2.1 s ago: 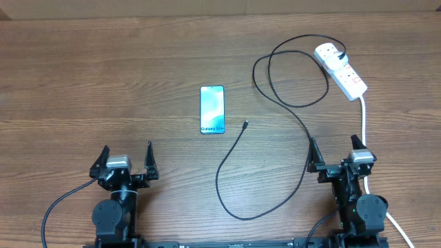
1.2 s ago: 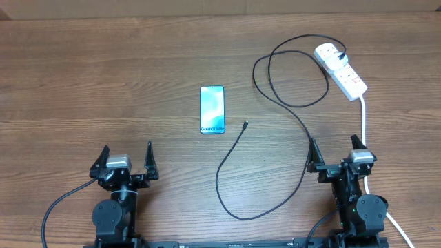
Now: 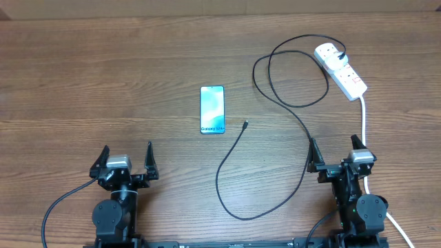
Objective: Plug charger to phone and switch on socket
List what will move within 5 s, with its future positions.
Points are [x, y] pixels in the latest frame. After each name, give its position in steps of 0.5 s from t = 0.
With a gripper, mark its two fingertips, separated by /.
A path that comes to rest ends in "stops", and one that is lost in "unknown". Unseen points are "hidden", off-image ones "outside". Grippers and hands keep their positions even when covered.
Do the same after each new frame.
robot's left gripper: [109, 147]/[147, 145] [108, 147]/[146, 144] [137, 135]/[169, 149] [112, 135]/[152, 158] [127, 100]/[167, 111] [161, 91]/[204, 94] [183, 87]/[221, 87] [191, 90]/[226, 85] [192, 87]/[227, 81] [193, 94]/[227, 90] [195, 108]/[226, 108]

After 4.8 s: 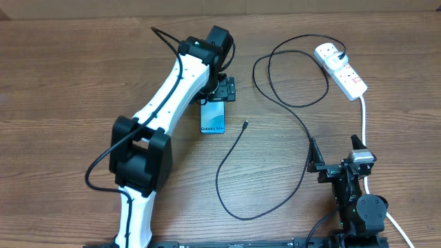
robot's left gripper: [194, 102]/[226, 100] [194, 110]/[225, 110] [197, 111]/[227, 110] [197, 111]/[228, 110] [196, 115]/[226, 115] [196, 114]/[225, 113] [196, 114]/[225, 113] [196, 114]/[226, 113] [197, 115]/[226, 114] stops

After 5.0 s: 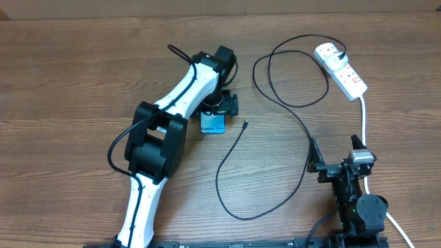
robot's left gripper: [199, 117]/[229, 115] [198, 117]/[228, 115] [197, 116]/[227, 115] [197, 116]/[226, 114] [198, 116]/[226, 114] [198, 115]/[224, 114] [199, 115]/[223, 113] [199, 115]/[222, 113] [199, 114]/[222, 113] [197, 115]/[221, 113] [192, 115]/[218, 113]

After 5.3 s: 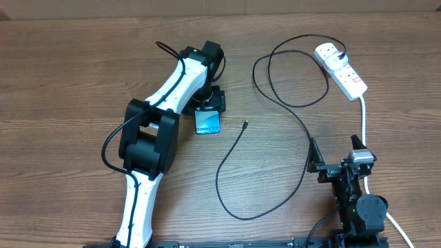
blue-screen smartphone: [206, 109] [206, 109] [207, 108] [207, 108] [216, 99] [224, 90] [230, 84] [231, 82] [232, 79] [235, 81] [239, 81]
robot's left gripper: [193, 114]/[217, 112] [195, 113]/[216, 112] [193, 115]/[213, 113] [201, 116]/[221, 109] [214, 109]/[227, 93] [224, 96]/[232, 76] [227, 92]/[233, 72] [228, 89]/[233, 68] [229, 89]/[233, 67] [232, 91]/[237, 69] [235, 93]/[241, 71]
robot's right gripper: [314, 140]/[352, 135] [314, 140]/[352, 135] [314, 140]/[352, 135] [314, 140]/[352, 135] [314, 140]/[352, 135] [315, 138]/[353, 133] [291, 160]/[313, 138] [282, 110]/[303, 105] [234, 104]/[271, 106] [224, 91]/[258, 96] [228, 93]/[254, 98]

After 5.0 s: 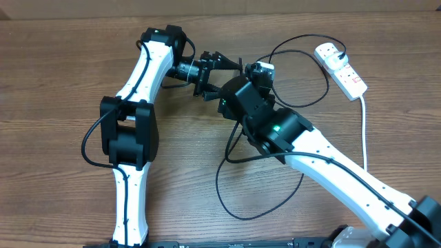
robot's left gripper: [235, 93]/[241, 71] [237, 93]/[244, 72] [238, 94]/[245, 73] [238, 94]/[245, 72] [238, 93]/[246, 72] [238, 93]/[246, 72] [238, 94]/[246, 73] [236, 91]/[244, 70] [225, 87]/[231, 61] [226, 87]/[232, 62] [227, 84]/[231, 65]
robot's right gripper: [228, 93]/[254, 98] [236, 91]/[253, 96] [235, 95]/[251, 98] [237, 92]/[248, 94] [241, 91]/[248, 93] [241, 90]/[245, 91] [243, 91]/[244, 91] [244, 90]/[244, 90] [239, 81]/[239, 81] [223, 88]/[223, 88] [228, 85]/[228, 85]

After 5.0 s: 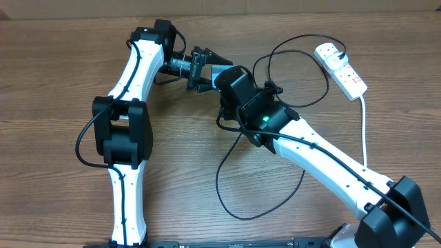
blue-screen smartphone: [235, 78] [236, 76] [236, 76] [235, 76] [228, 79] [201, 82] [156, 72] stops
robot's left gripper: [227, 84]/[231, 65] [227, 80]/[230, 68] [228, 78]/[229, 71] [229, 75]/[229, 75] [225, 78]/[225, 78] [202, 72]/[203, 72] [156, 66]/[156, 65] stops
robot's right gripper: [228, 85]/[228, 85] [229, 83]/[229, 83] [229, 83]/[229, 83] [228, 74]/[228, 92] [223, 72]/[249, 95] [249, 98]/[280, 109] [243, 118]/[262, 126] [243, 127]/[259, 133] [241, 121]/[255, 125] [241, 128]/[250, 130] [241, 129]/[250, 132]

